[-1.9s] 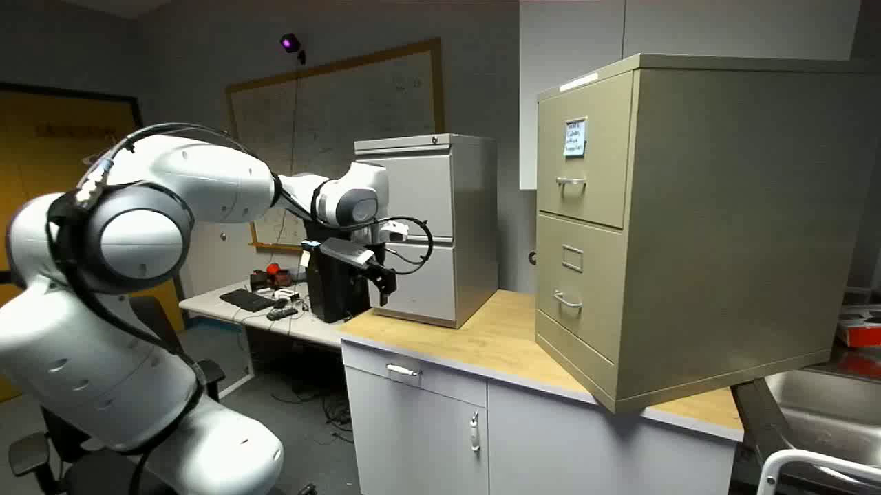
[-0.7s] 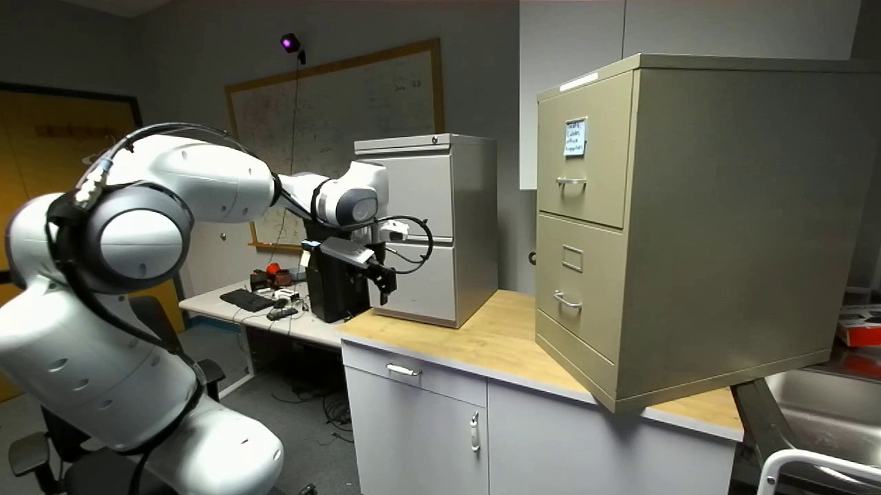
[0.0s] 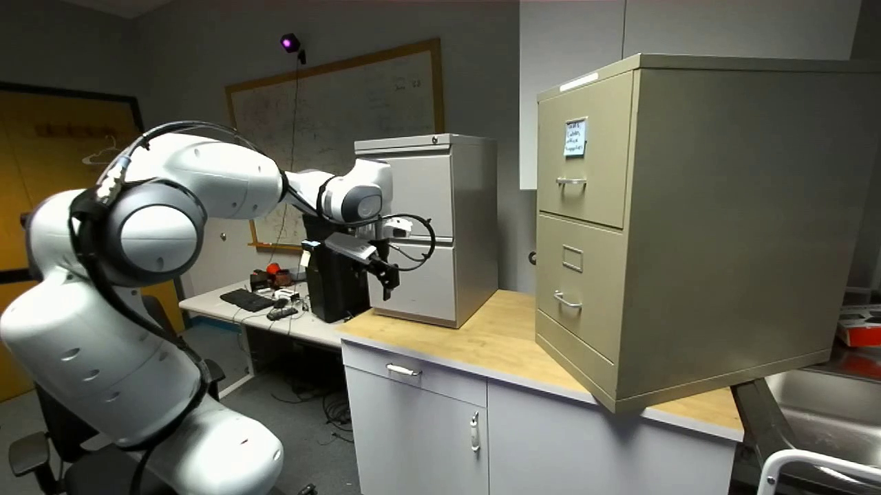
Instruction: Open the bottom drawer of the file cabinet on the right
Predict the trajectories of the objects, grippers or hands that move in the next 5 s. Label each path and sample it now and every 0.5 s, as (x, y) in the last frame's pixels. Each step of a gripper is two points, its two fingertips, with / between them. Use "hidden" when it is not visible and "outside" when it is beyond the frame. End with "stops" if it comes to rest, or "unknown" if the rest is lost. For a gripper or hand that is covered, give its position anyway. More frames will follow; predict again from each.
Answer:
gripper: (387, 298)/(363, 287) (411, 273)/(393, 256) (455, 264)/(443, 239) (490, 272)/(485, 243) (519, 288)/(518, 258) (536, 296)/(538, 267) (547, 314)/(551, 284) (556, 321)/(562, 291) (558, 321)/(565, 292) (557, 321)/(563, 292) (556, 319)/(558, 295)

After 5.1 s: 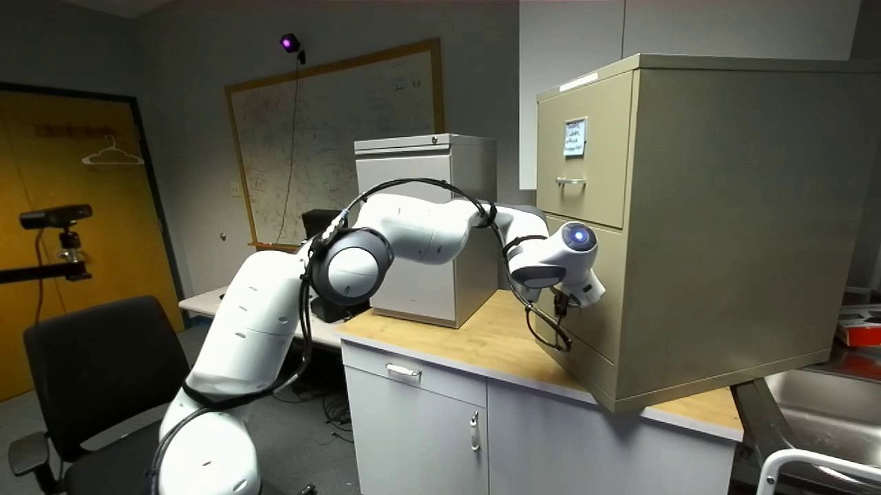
beige file cabinet drawer: (578, 285) (578, 285) (578, 285) (578, 285) (578, 285) (577, 285) (573, 287) (564, 290) (555, 294) (547, 298) (538, 302)
gripper: (557, 314)/(558, 295) (557, 308)/(558, 296) (557, 306)/(559, 297) (561, 308)/(562, 303) (561, 306)/(562, 303) (559, 306)/(560, 302) (552, 306)/(552, 303) (533, 310)/(533, 307) (513, 315)/(513, 311) (494, 318)/(493, 315) (475, 321)/(475, 318)

